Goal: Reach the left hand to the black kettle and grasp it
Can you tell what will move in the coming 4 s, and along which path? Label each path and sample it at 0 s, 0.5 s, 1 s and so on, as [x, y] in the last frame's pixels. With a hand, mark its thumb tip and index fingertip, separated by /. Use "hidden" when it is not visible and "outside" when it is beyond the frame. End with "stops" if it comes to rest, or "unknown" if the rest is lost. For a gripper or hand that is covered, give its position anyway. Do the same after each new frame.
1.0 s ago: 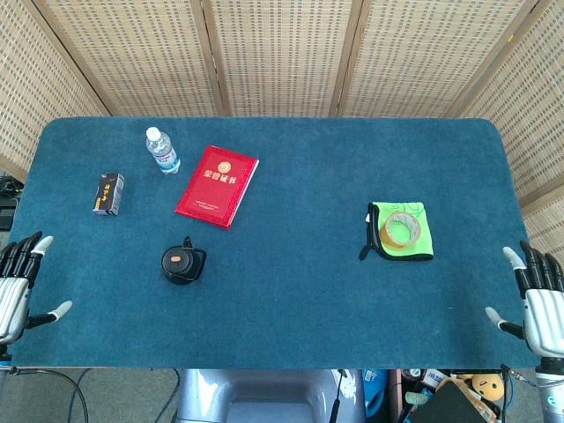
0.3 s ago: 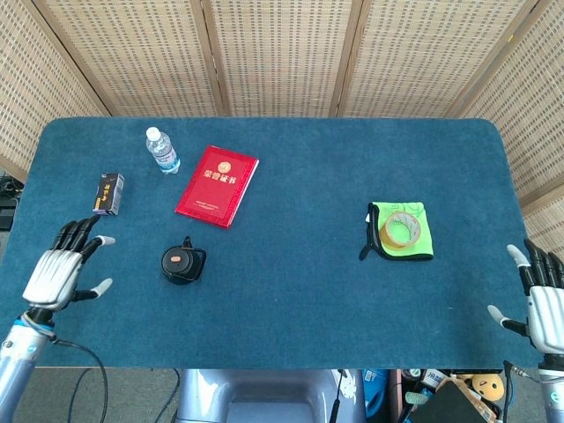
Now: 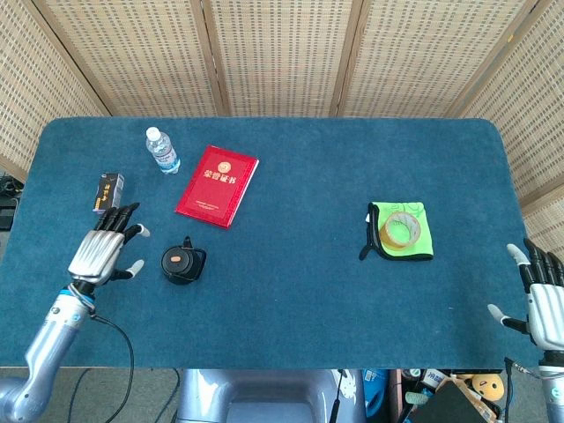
black kettle lid: [176, 260] [176, 260] [176, 260] [176, 260] [175, 261] [162, 247] [153, 251] [145, 255] [139, 257]
left robot hand: [143, 262]/[148, 234] [171, 263]/[175, 247] [174, 263]/[177, 250] [176, 264]/[178, 254] [175, 263]/[177, 256] [161, 249]/[164, 241] [138, 253]/[134, 225] [114, 257]/[105, 209] [100, 259]/[87, 200]

